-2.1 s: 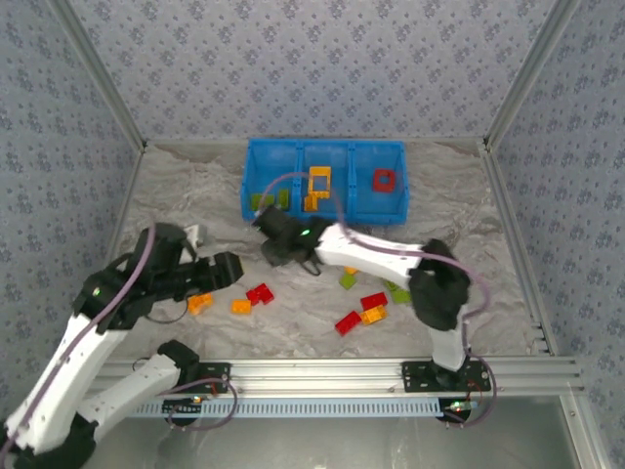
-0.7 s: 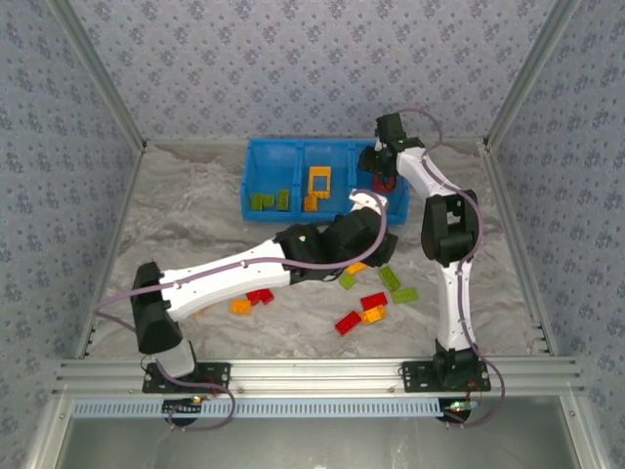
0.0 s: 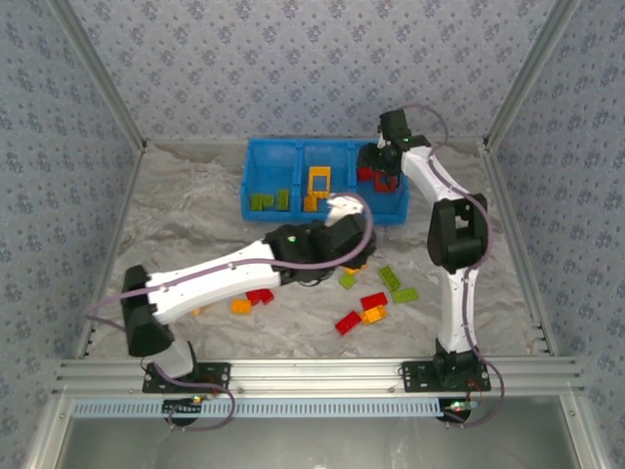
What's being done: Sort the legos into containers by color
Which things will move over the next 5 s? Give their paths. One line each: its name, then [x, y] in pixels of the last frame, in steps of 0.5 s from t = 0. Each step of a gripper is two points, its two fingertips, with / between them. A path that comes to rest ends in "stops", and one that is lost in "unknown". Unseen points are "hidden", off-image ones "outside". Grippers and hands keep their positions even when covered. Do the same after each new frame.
orange lego brick: [199, 303] [199, 303] hidden [199, 303] [200, 299] hidden hidden hidden [325, 203] [333, 203] [332, 204]
robot's left gripper: [329, 229]/[360, 238] [195, 289]/[221, 270] [209, 311]/[222, 281] [202, 311]/[208, 280] [197, 304]/[201, 280] [199, 300]/[201, 288] [250, 214]/[259, 206] [320, 182]/[330, 181] [319, 200]/[330, 201] [314, 198]/[332, 198] [305, 173]/[328, 171]
robot's right gripper: [362, 161]/[380, 165] [291, 225]/[313, 211] [266, 289]/[283, 268] [255, 303]/[270, 278] [253, 308]/[267, 283] [254, 307]/[269, 283] [288, 234]/[313, 216] [338, 202]/[367, 197] [341, 206]/[370, 202] [341, 209]/[370, 204] [353, 215]/[382, 209]

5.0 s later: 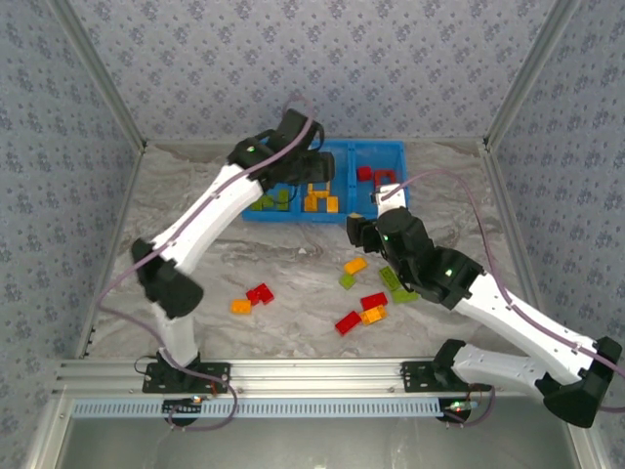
red rectangular lego brick: [264, 293] [264, 293] [264, 293] hidden hidden hidden hidden hidden hidden hidden [362, 191]
robot's left gripper: [302, 171]/[326, 169] [275, 224]/[301, 226] [209, 269]/[232, 266] [193, 282]/[216, 279] [196, 281]/[219, 279] [224, 272]/[248, 271] [313, 232]/[339, 236] [352, 213]/[380, 221] [346, 219]/[375, 227] [238, 265]/[262, 256] [223, 311]/[234, 290]
robot's right gripper: [355, 215]/[383, 210] [355, 233]/[381, 227] [288, 310]/[308, 289] [260, 308]/[278, 291] [263, 298]/[275, 288] [281, 284]/[290, 278] [374, 202]/[385, 203] [365, 179]/[374, 181] [361, 183]/[378, 186] [343, 185]/[363, 181] [289, 334]/[300, 307]

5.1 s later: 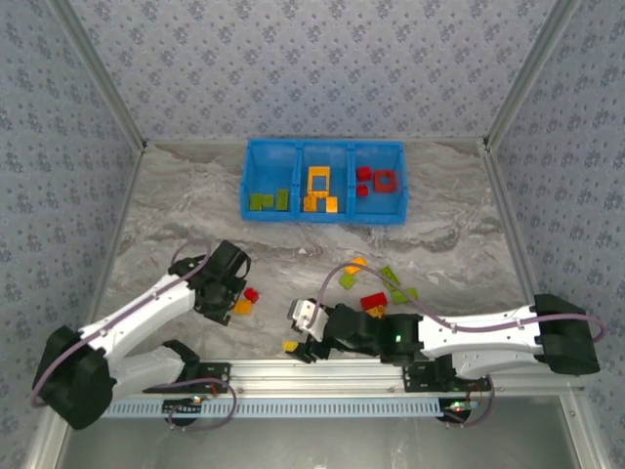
orange lego brick: [241, 306] [241, 304] [240, 302] [274, 244] [305, 201] [321, 202] stops
robot's left gripper: [226, 314]/[236, 292] [234, 317]/[238, 293] [239, 307]/[241, 298] [242, 234]/[247, 225] [307, 188]/[316, 186] [311, 197]/[322, 196] [309, 202]/[328, 201] [308, 177]/[330, 173] [226, 247]/[250, 243] [184, 285]/[205, 280] [183, 286]/[205, 281]
robot's right gripper: [285, 340]/[295, 312] [278, 339]/[288, 311] [278, 337]/[289, 309] [308, 264]/[331, 245] [337, 221]/[365, 210] [342, 223]/[370, 213] [342, 227]/[370, 217] [350, 229]/[377, 219] [283, 305]/[298, 284] [253, 307]/[265, 289] [250, 302]/[257, 292]

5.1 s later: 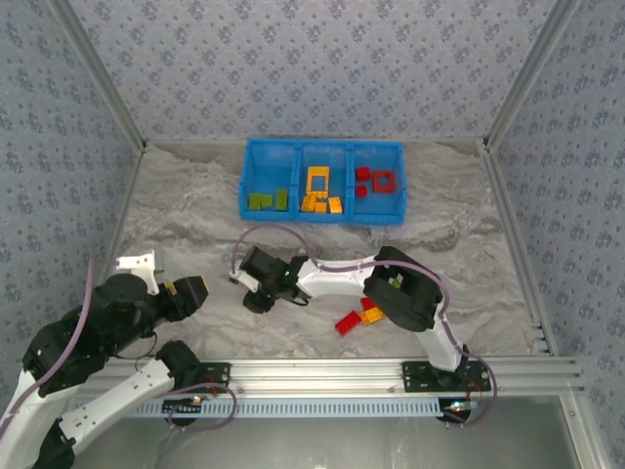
small red lego brick: hidden [266, 267] [296, 233] hidden [364, 206] [361, 211] [361, 211] hidden hidden [361, 211] hidden
orange lego brick: hidden hidden [355, 265] [355, 265] [355, 265] [355, 265] hidden [355, 265] [353, 265] hidden [332, 172]
robot's left gripper: [184, 286]/[205, 281] [208, 278]/[229, 275] [304, 254]/[326, 258] [337, 249]/[358, 255] [339, 249]/[361, 256] [334, 252]/[356, 259] [338, 253]/[357, 268] [346, 257]/[362, 273] [352, 262]/[358, 269] [331, 215]/[339, 218] [329, 169]/[337, 168]
robot's right gripper: [250, 302]/[256, 293] [257, 285]/[262, 279] [349, 203]/[357, 201] [370, 188]/[377, 188] [367, 190]/[381, 190] [384, 168]/[401, 167] [385, 267]/[406, 263] [393, 271]/[414, 266] [391, 272]/[412, 267] [356, 259]/[379, 247] [329, 216]/[355, 204]

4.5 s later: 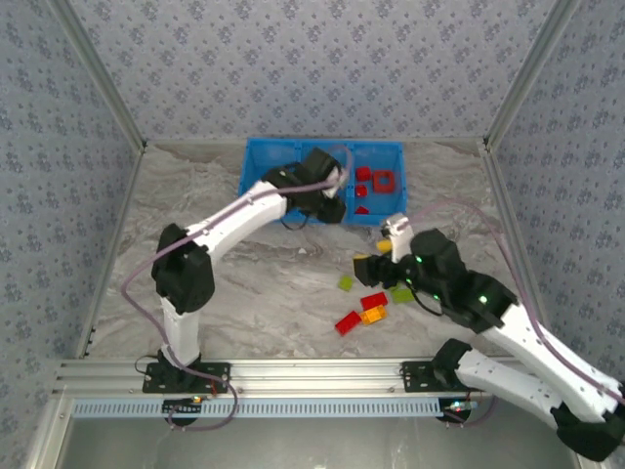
robot's left gripper: [330, 213]/[339, 216] [329, 169]/[337, 168] [332, 183]/[343, 181] [325, 185]/[339, 182] [317, 183]/[333, 179] [307, 243]/[325, 243] [300, 279]/[317, 289] [296, 289]/[313, 301] [295, 288]/[312, 300] [295, 282]/[312, 294] [293, 278]/[311, 289]
robot's right gripper: [355, 258]/[378, 246] [329, 215]/[355, 203] [328, 205]/[355, 195] [335, 207]/[363, 197] [361, 212]/[389, 204] [376, 238]/[403, 233] [372, 285]/[396, 293] [364, 307]/[386, 323] [361, 310]/[378, 325] [369, 316]/[379, 326] [375, 304]/[384, 310]

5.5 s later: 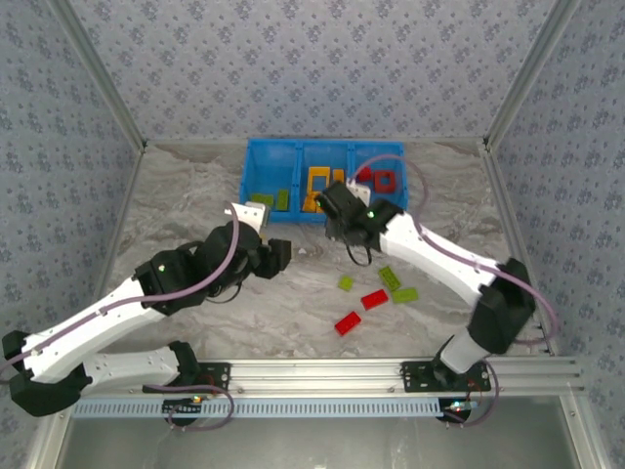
small green lego brick: [346, 282] [346, 282] [346, 282] [346, 282] hidden hidden hidden hidden hidden hidden [265, 191]
robot's left gripper: [263, 240]/[286, 244] [267, 234]/[290, 237] [274, 234]/[297, 237] [298, 246]/[321, 250] [321, 269]/[342, 274] [337, 279]/[358, 289] [340, 281]/[349, 287] [293, 221]/[304, 223] [269, 178]/[279, 178] [257, 181]/[272, 181] [259, 174]/[279, 173]
robot's right gripper: [337, 226]/[348, 229] [319, 201]/[329, 202] [316, 205]/[332, 206] [342, 183]/[360, 185] [387, 237]/[407, 238] [378, 272]/[399, 268] [377, 275]/[398, 271] [320, 274]/[339, 263] [275, 224]/[298, 213] [285, 211]/[309, 202] [320, 220]/[344, 218]

